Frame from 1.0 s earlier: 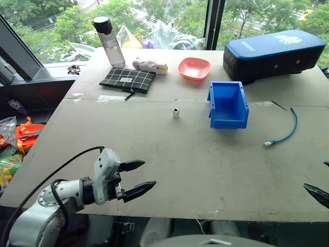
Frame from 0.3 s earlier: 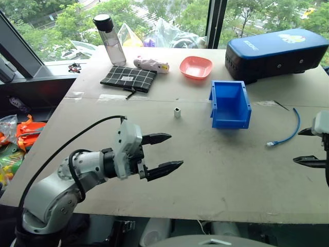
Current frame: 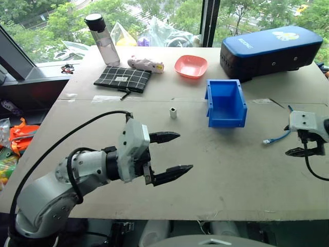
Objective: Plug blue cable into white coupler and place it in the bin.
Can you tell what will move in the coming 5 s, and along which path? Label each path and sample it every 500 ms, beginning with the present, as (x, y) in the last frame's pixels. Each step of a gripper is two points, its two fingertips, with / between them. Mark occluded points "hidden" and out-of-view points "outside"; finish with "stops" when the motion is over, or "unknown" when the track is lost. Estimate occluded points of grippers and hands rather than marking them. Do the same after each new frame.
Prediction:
blue ethernet cable: (290, 134) (290, 134) (288, 132) (279, 132) (238, 145) (229, 150) (227, 148) (229, 147) (230, 131) (230, 132) (232, 132)
left gripper: (180, 135)/(193, 166) (184, 151)/(197, 187) (163, 130)/(174, 152) (161, 142)/(171, 168) (157, 140)/(167, 167) (170, 144)/(179, 169) (196, 144)/(204, 164) (202, 153)/(204, 157) (200, 140)/(202, 143) (204, 140)/(204, 143) (205, 142)/(205, 145)
right gripper: (284, 129)/(285, 153) (266, 128)/(271, 149) (266, 135)/(265, 141) (258, 139)/(256, 143) (216, 152)/(214, 157) (208, 145)/(211, 170) (248, 170)/(240, 199) (250, 162)/(236, 190) (224, 156)/(213, 165) (207, 140)/(204, 143) (208, 142)/(206, 144)

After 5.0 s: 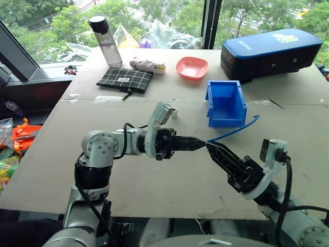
blue ethernet cable: (232, 132) (235, 131) (238, 130) (237, 123) (241, 124) (242, 115) (229, 113) (209, 119) (201, 119) (204, 112) (227, 90)
white coupler: (175, 113) (175, 113) (175, 113) (175, 113) (175, 113) (186, 132) (193, 150) (193, 156) (192, 156) (193, 148) (204, 127)
left gripper: (205, 142)/(205, 145) (190, 134)/(195, 139) (170, 122)/(180, 133) (163, 112)/(178, 121) (173, 108)/(186, 115) (191, 130)/(194, 137) (199, 149)/(198, 158) (196, 153)/(196, 164) (195, 153)/(196, 164) (192, 149)/(193, 162) (185, 136)/(188, 155)
right gripper: (208, 142)/(206, 144) (212, 138)/(209, 140) (214, 136)/(212, 138) (213, 131)/(211, 133) (215, 132)/(213, 134) (213, 132)/(211, 135) (206, 138)/(203, 142) (196, 149)/(194, 154) (194, 149)/(192, 155) (195, 142)/(193, 147) (208, 118)/(206, 122)

